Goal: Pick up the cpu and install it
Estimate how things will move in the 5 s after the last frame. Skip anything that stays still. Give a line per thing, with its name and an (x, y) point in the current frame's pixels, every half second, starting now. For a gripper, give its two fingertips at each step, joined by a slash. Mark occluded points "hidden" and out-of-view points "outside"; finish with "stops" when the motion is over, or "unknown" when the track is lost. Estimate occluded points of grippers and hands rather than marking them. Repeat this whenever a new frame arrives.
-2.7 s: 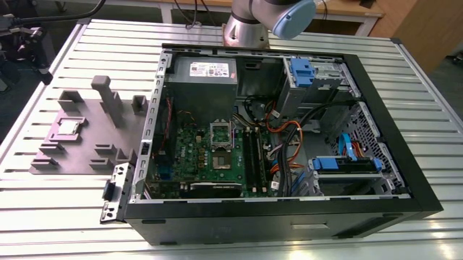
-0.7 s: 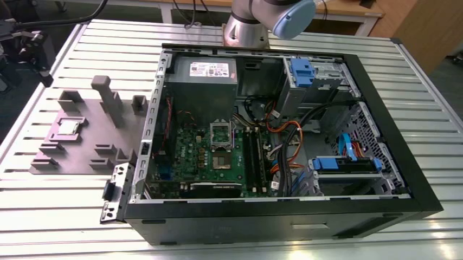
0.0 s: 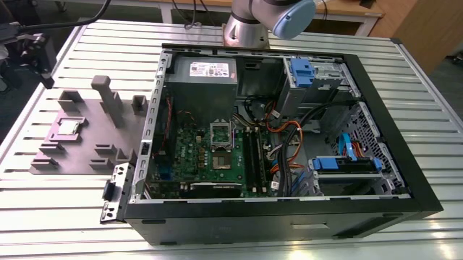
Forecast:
gripper: (54, 91)/(26, 91) (56, 93)/(28, 94) (57, 95)/(29, 95) (57, 95)/(29, 96) (57, 95)/(29, 96) (57, 95)/(29, 96) (57, 95)/(29, 96) (57, 95)/(29, 96) (57, 95)/(29, 96) (57, 97)/(29, 98) (58, 102)/(30, 103)

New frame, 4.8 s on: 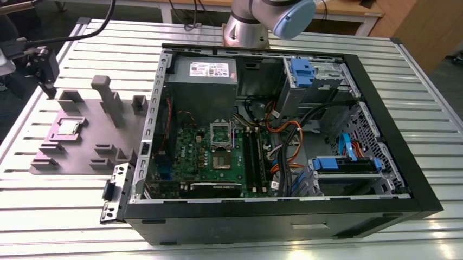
gripper: (57, 100)/(29, 101) (59, 104)/(31, 105) (61, 107)/(34, 108) (61, 108)/(35, 109) (62, 108)/(35, 109) (62, 109)/(36, 110) (63, 110)/(37, 111) (65, 113)/(39, 114) stops

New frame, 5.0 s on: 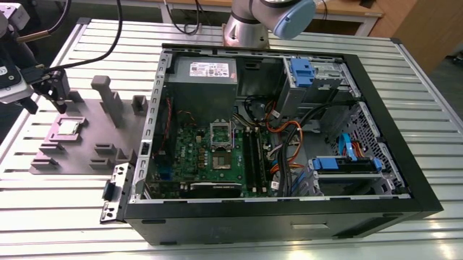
gripper: (68, 115)/(42, 116) (68, 116)/(43, 117) (72, 119)/(46, 120) (75, 122)/(51, 122) (78, 124)/(53, 124) (78, 126)/(55, 126) (78, 126)/(55, 126) (78, 126)/(55, 126) (79, 126)/(55, 126) (80, 127)/(57, 128) (82, 128)/(58, 128)

